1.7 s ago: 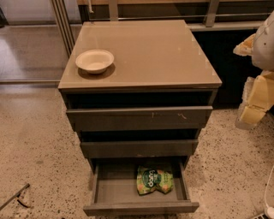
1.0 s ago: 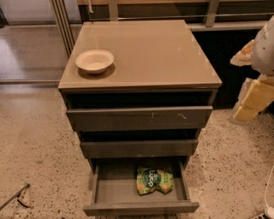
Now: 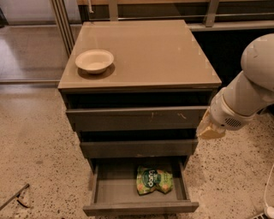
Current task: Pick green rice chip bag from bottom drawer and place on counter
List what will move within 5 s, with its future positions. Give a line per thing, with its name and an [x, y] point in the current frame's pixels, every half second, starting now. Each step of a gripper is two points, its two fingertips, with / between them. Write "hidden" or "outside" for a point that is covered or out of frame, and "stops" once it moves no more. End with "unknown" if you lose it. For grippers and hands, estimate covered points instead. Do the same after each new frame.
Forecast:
robot gripper: [197, 130]/[198, 136] [197, 132]/[198, 138] [193, 143]/[194, 149] [187, 158]/[188, 164] [182, 174]/[182, 180] [181, 175]/[181, 180] [181, 175]/[181, 180] [173, 173]/[173, 177] [168, 177]/[168, 182] [166, 181]/[165, 186] [165, 183]/[164, 188]

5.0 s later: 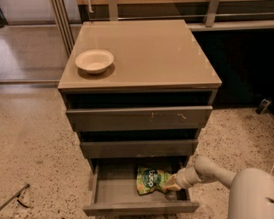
robot gripper: [165, 183]/[164, 188] [164, 179]/[164, 192] [164, 176]/[164, 196] [165, 173]/[165, 199] [165, 171]/[166, 202] [165, 169]/[165, 199] [164, 166]/[162, 194] [164, 163]/[163, 193] [164, 165]/[164, 195] [164, 168]/[163, 197] [162, 172]/[160, 193]

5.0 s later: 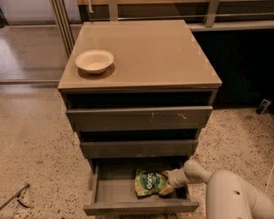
green rice chip bag: [153, 183] [154, 183] [154, 182] [153, 182] [155, 177] [157, 172] [157, 170] [155, 167] [152, 166] [150, 165] [152, 160]
robot gripper: [162, 172]/[160, 193] [162, 174]/[160, 191] [161, 174]/[159, 189] [160, 173]/[159, 186] [162, 168]/[161, 181] [165, 163]/[164, 177] [165, 161]/[164, 175] [164, 157]/[163, 172] [162, 155]/[161, 171] [161, 153]/[160, 170] [163, 147]/[162, 165]

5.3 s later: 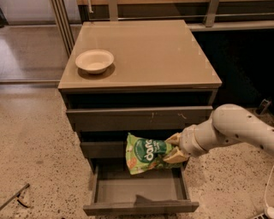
green rice chip bag: [153, 154] [154, 143] [154, 143] [154, 130] [155, 115] [157, 98] [163, 82] [167, 68] [167, 61] stops
robot gripper: [165, 142]/[164, 160] [167, 129]/[166, 149] [166, 128]/[165, 148] [169, 114]/[167, 135] [172, 98]/[170, 120] [175, 80]/[172, 104] [180, 66]/[176, 89] [183, 54]/[179, 74] [181, 48]/[177, 66] [181, 46]/[177, 63] [181, 49]/[176, 64]

